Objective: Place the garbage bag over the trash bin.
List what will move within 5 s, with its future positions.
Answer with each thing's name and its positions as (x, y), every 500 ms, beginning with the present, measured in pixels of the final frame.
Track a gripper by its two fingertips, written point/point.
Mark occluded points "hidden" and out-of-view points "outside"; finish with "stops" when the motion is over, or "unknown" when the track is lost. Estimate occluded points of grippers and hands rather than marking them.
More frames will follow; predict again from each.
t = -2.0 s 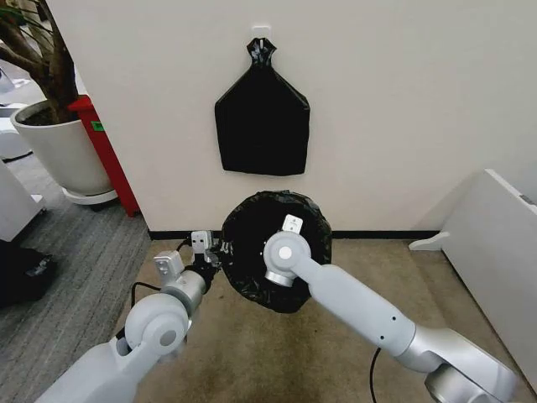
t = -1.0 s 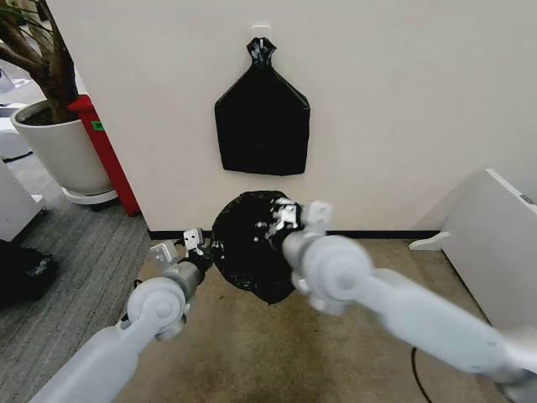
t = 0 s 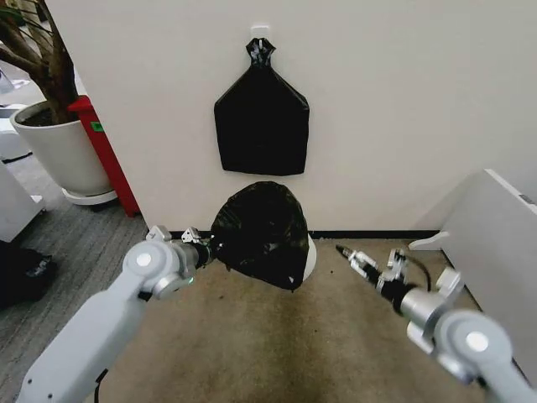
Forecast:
black garbage bag: (263, 235) (265, 237) (267, 238) (269, 239) (270, 240) (263, 239) (257, 238) (257, 242) (265, 253) (271, 261) (273, 265)
pale green trash bin: (268, 240) (271, 246) (273, 248) (275, 246) (275, 245) (267, 242) (260, 240) (259, 242) (268, 252) (274, 260) (276, 263)
robot's left gripper: (228, 247)/(228, 247) (229, 254)/(229, 254) (230, 254)/(231, 254) (233, 254)/(233, 254) (236, 254)/(236, 254) (234, 252)/(234, 252) (223, 242)/(223, 242) (222, 231)/(223, 231) (230, 235)/(230, 235) (235, 234)/(235, 234) (237, 234)/(237, 234)
robot's right gripper: (354, 271)/(338, 252) (326, 299)/(310, 281) (314, 304)/(296, 286) (320, 321)/(301, 302) (320, 314)/(300, 297) (312, 314)/(290, 298) (351, 306)/(328, 290) (361, 223)/(344, 214) (330, 206)/(312, 197) (325, 214)/(306, 207) (335, 226)/(314, 219)

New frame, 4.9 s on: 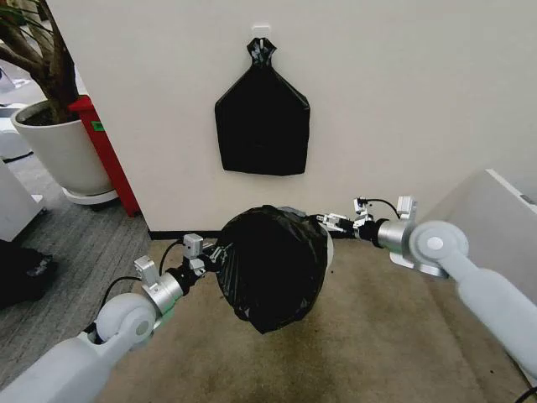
black garbage bag: (273, 265) (274, 264) (276, 271) (276, 275) (275, 274) (273, 265) (270, 255) (269, 250) stops
pale green trash bin: (276, 264) (278, 263) (278, 269) (279, 273) (278, 272) (275, 263) (271, 254) (270, 249) stops
robot's right gripper: (333, 222)/(313, 215) (340, 215)/(320, 206) (320, 209)/(299, 201) (326, 226)/(303, 220) (327, 217)/(306, 208) (318, 185)/(292, 179) (257, 221)/(235, 230) (258, 229)/(255, 229) (257, 228)/(257, 228) (267, 234)/(266, 234) (265, 232)/(265, 232)

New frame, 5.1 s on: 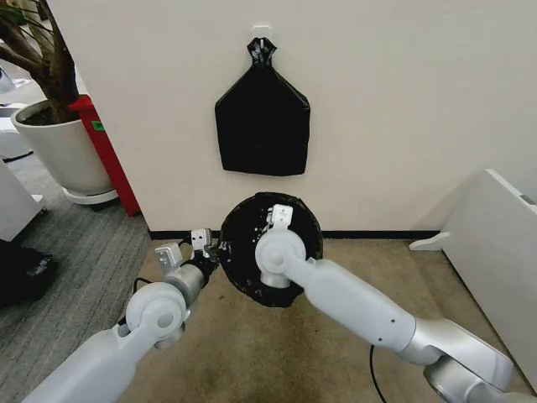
black garbage bag: (271, 249) (271, 246) (272, 245) (271, 245) (270, 246) (268, 243) (268, 240) (272, 241) (267, 246) (266, 256) (269, 265)
pale green trash bin: (271, 249) (271, 247) (272, 245) (271, 245) (270, 246) (268, 243) (268, 241) (272, 242) (267, 245) (267, 255) (270, 265)
robot's left gripper: (232, 236)/(233, 236) (233, 233)/(233, 233) (233, 232)/(233, 232) (233, 232)/(233, 232) (232, 231)/(232, 230) (231, 228)/(231, 228) (231, 226)/(231, 226) (233, 226)/(234, 226) (230, 235)/(231, 235) (227, 251)/(227, 251) (229, 259)/(229, 259)
robot's right gripper: (267, 230)/(267, 230) (281, 239)/(281, 239) (280, 241)/(280, 241) (277, 241)/(277, 241) (268, 259)/(268, 259) (268, 250)/(268, 250) (284, 243)/(284, 243) (291, 247)/(291, 247) (266, 227)/(266, 227) (297, 185)/(296, 185) (379, 219)/(379, 219)

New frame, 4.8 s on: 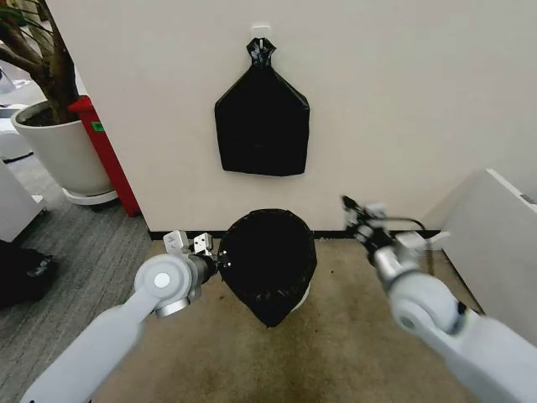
black garbage bag: (268, 264) (270, 268) (283, 272) (288, 279) (291, 292) (287, 301) stops
pale green trash bin: (269, 263) (272, 269) (284, 274) (288, 280) (291, 293) (287, 299) stops
robot's left gripper: (230, 258)/(230, 258) (232, 260)/(232, 260) (245, 262)/(245, 262) (248, 268)/(249, 268) (253, 280)/(253, 280) (248, 290)/(249, 289) (241, 291)/(256, 288) (235, 284)/(264, 277) (202, 244)/(233, 252) (134, 256)/(174, 260) (114, 265)/(157, 265)
robot's right gripper: (351, 201)/(350, 201) (388, 250)/(382, 250) (396, 255)/(372, 254) (406, 258)/(371, 255) (407, 257)/(372, 254) (407, 263)/(373, 260) (411, 258)/(376, 256) (406, 252)/(371, 249) (404, 261)/(367, 261) (402, 265)/(365, 263) (408, 258)/(371, 256)

